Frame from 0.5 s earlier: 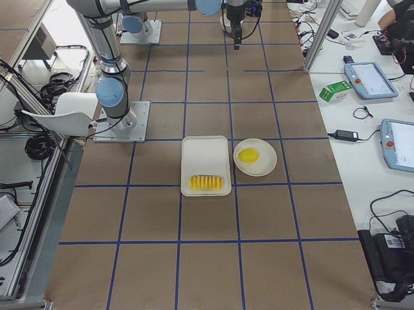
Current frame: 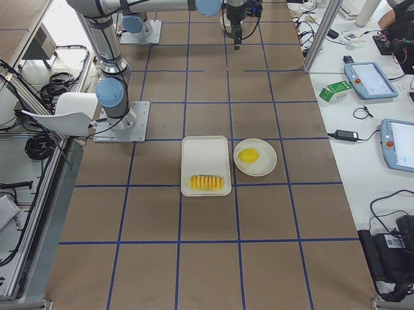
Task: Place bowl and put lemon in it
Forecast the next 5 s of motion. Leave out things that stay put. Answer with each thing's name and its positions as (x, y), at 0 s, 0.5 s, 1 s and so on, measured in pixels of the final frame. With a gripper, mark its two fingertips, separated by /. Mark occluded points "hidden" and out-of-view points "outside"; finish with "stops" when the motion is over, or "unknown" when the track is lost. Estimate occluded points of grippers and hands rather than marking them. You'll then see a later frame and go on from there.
yellow lemon: (248, 156) (248, 156) (248, 156) (248, 156) (248, 156) (248, 155) (247, 147) (244, 118) (241, 91) (236, 76) (232, 61)
robot's left gripper: outside outside (232, 3)/(232, 10) (231, 10)/(231, 16) (230, 16)/(230, 21) (231, 18)/(231, 18) (232, 18)/(232, 18) (230, 39)/(230, 39) (226, 55)/(226, 55) (229, 52)/(230, 54) (233, 33)/(236, 40)
robot's right gripper: (234, 36)/(237, 49) (240, 56)/(242, 70) (245, 101)/(250, 117) (244, 122)/(249, 139) (249, 143)/(254, 159) (247, 148)/(252, 163) (249, 149)/(253, 159) (248, 127)/(251, 138) (244, 87)/(245, 97) (235, 59)/(236, 67) (232, 50)/(233, 58)

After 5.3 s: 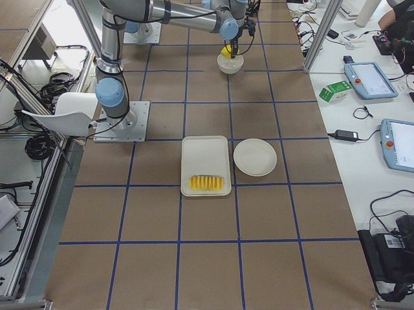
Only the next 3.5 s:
yellow lemon: (229, 52) (228, 58) (228, 62) stops
robot's left gripper: (230, 17)/(232, 24) outside outside stops
robot's right gripper: (232, 50)/(233, 58) (230, 55)/(231, 62) (229, 60)/(230, 67) (230, 57)/(232, 66) (230, 38)/(232, 49) (225, 29)/(226, 40) (232, 40)/(233, 52) (231, 44)/(232, 57)

